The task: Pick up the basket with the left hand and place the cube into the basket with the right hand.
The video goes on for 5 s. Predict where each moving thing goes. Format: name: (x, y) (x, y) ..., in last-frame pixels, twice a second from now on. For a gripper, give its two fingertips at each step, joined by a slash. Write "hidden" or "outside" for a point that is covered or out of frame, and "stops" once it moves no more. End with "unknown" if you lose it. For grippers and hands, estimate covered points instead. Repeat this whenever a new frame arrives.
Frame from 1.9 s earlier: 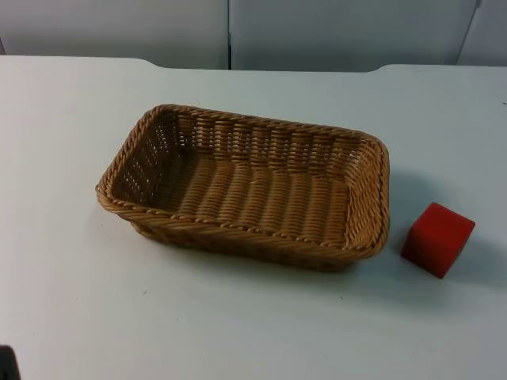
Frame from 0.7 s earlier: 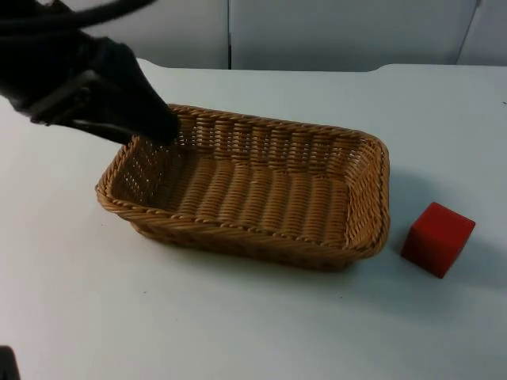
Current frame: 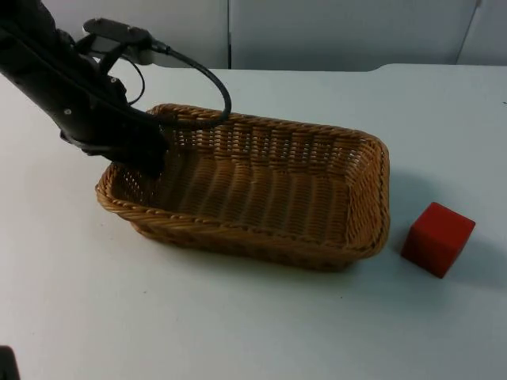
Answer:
brown wicker basket: (245, 188) (248, 184) (255, 169) (260, 161) (261, 159) (257, 151) stops
red cube: (438, 240) (438, 240) (438, 240) (438, 240) (438, 240) (438, 240) (438, 240) (438, 240) (438, 240) (438, 240) (451, 118)
left gripper: (155, 175)/(125, 165) (147, 168)/(128, 161) (149, 141)/(132, 137) (151, 130)/(135, 127) (152, 130)/(136, 127) (150, 124)/(134, 121) stops
right gripper: outside outside outside outside outside outside outside (487, 245)/(485, 230) (468, 266)/(483, 225) (447, 281)/(472, 227) (447, 152)/(472, 106)

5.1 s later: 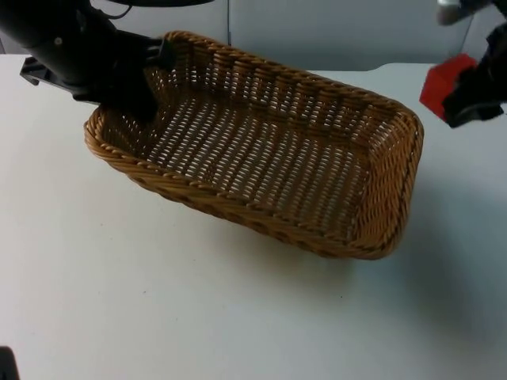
brown wicker basket: (256, 148) (256, 148) (255, 150) (253, 154) (253, 154) (254, 148) (262, 137) (263, 181) (263, 185) stops
red cube: (454, 88) (319, 44) (302, 142) (325, 207) (331, 207) (338, 201) (350, 181) (345, 211) (331, 203) (325, 199) (325, 199)
left gripper: (149, 122)/(133, 119) (149, 122)/(133, 119) (149, 122)/(133, 119) (148, 122)/(132, 119) (148, 122)/(132, 119) (149, 119)/(133, 116) (157, 119)/(142, 117) (161, 148)/(143, 144) (148, 48)/(120, 42) outside outside
right gripper: (448, 120)/(473, 76) (322, 84)/(349, 41) (304, 141)/(317, 94) (322, 146)/(329, 98) outside outside outside outside outside outside outside

